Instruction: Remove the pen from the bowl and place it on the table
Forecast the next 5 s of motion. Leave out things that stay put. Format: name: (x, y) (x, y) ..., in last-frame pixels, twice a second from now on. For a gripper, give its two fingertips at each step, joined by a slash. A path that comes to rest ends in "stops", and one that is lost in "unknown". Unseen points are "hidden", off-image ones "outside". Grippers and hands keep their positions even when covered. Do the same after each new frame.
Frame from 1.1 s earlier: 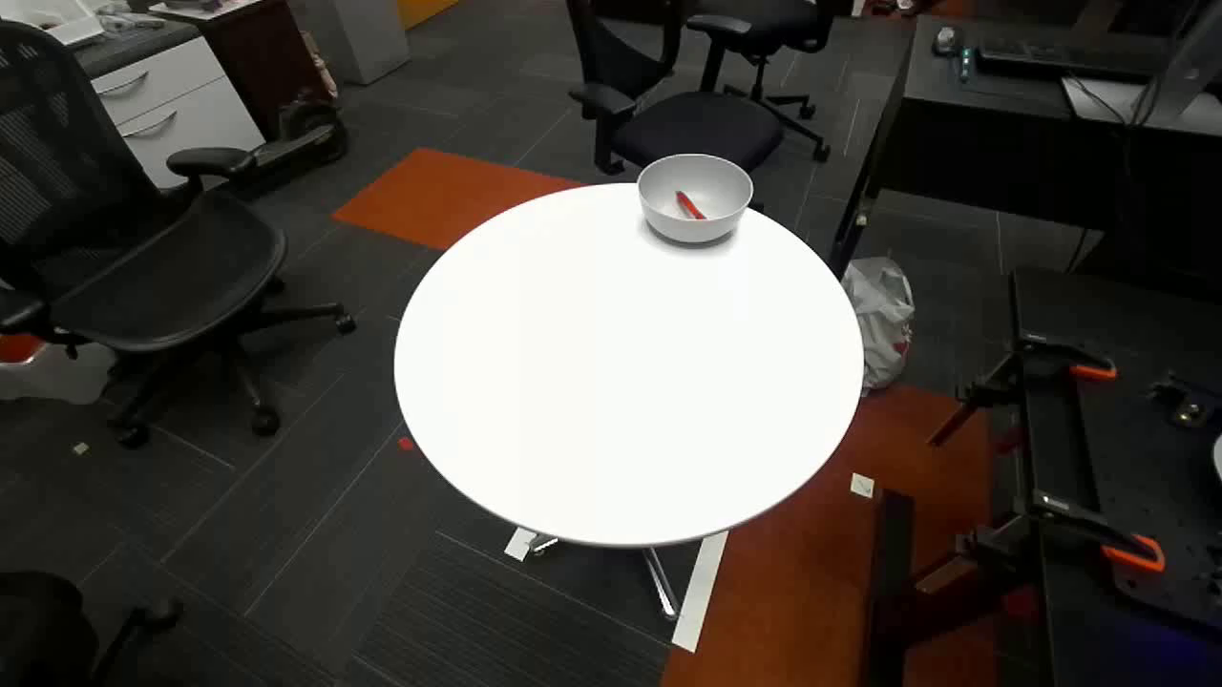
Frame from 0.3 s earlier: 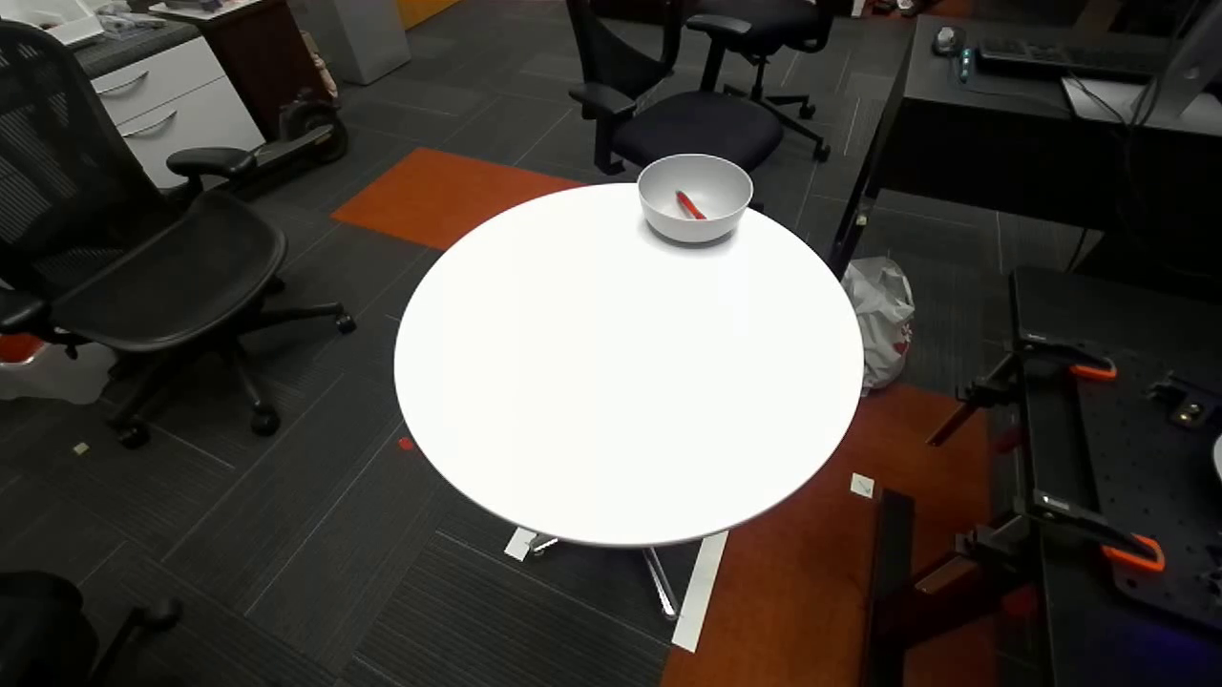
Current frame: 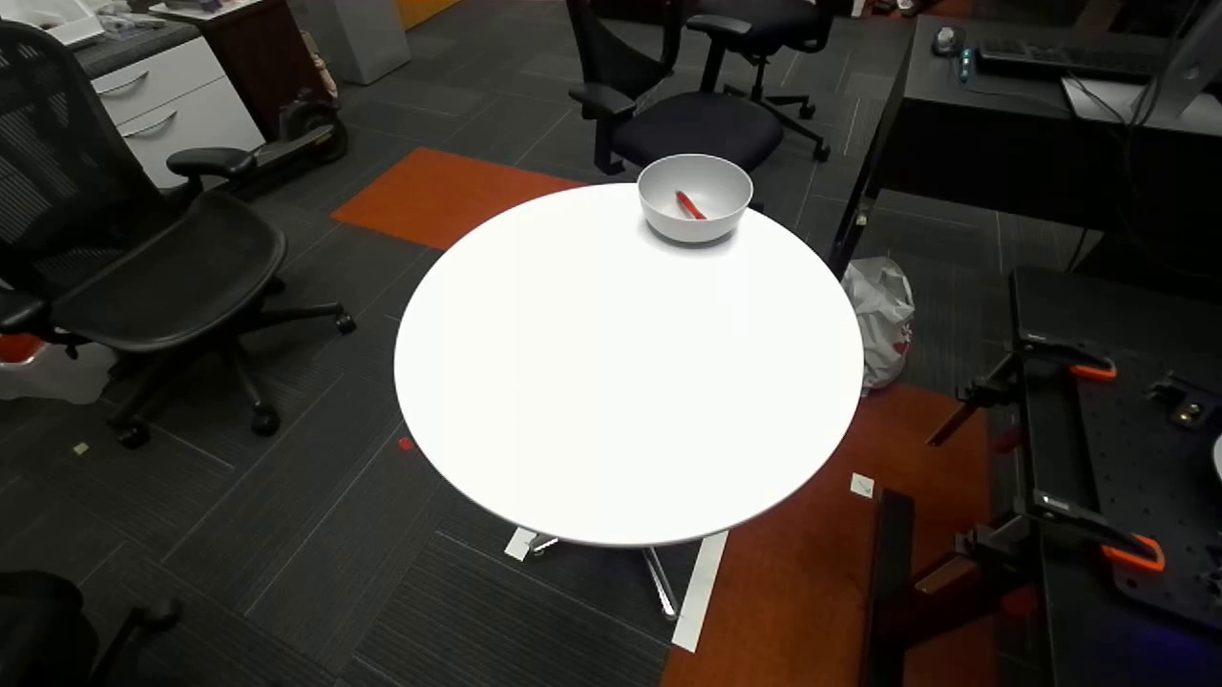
red pen: (693, 208) (693, 208) (693, 208) (693, 208) (693, 208) (693, 208) (693, 208) (693, 208) (691, 205) (682, 176) (656, 138)
gripper: outside outside/(845, 10) (780, 70)/(740, 92) (744, 120)/(700, 138) (727, 147)/(682, 163) (716, 171)/(672, 188) (711, 185)/(667, 202) (705, 203)/(675, 215) (693, 209)/(686, 212) (684, 183)/(677, 186) (659, 116)/(652, 119)

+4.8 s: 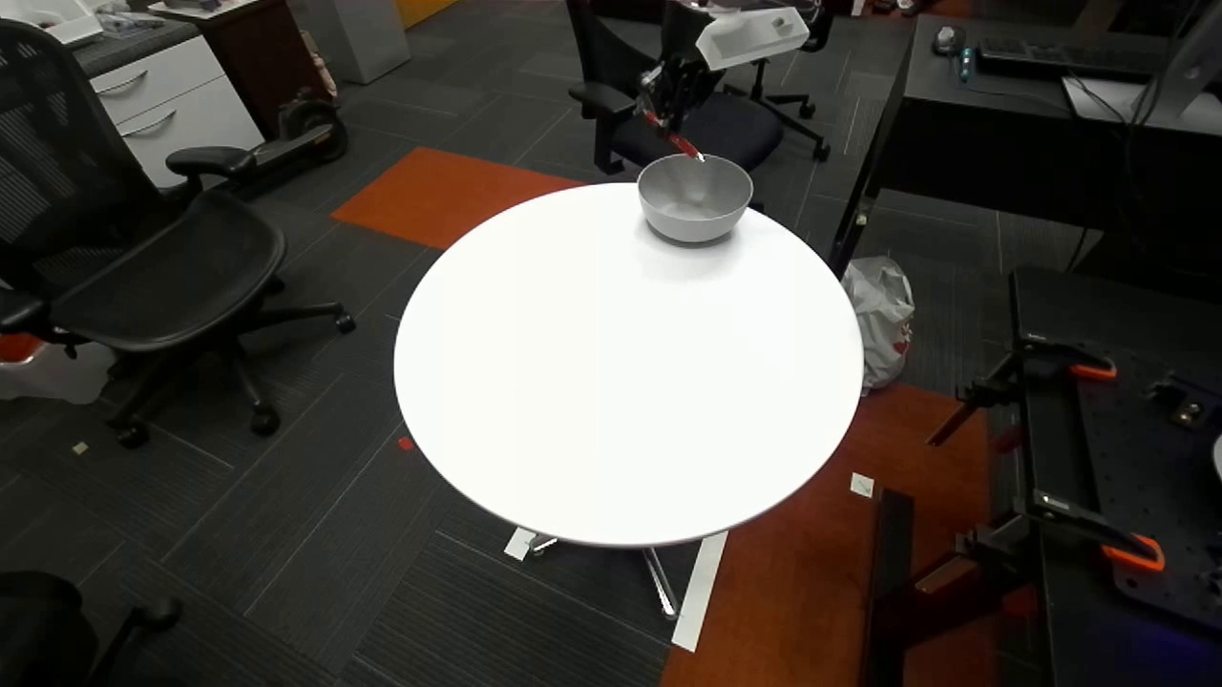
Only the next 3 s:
red pen: (672, 135) (633, 143) (605, 245) (603, 318) (610, 376) (613, 417) (617, 452)
gripper: (671, 136)/(664, 138) (628, 131)/(621, 136) (588, 245)/(584, 254) (593, 320)/(592, 329) (597, 375)/(599, 385) (596, 422)/(601, 432) (589, 416)/(609, 450)

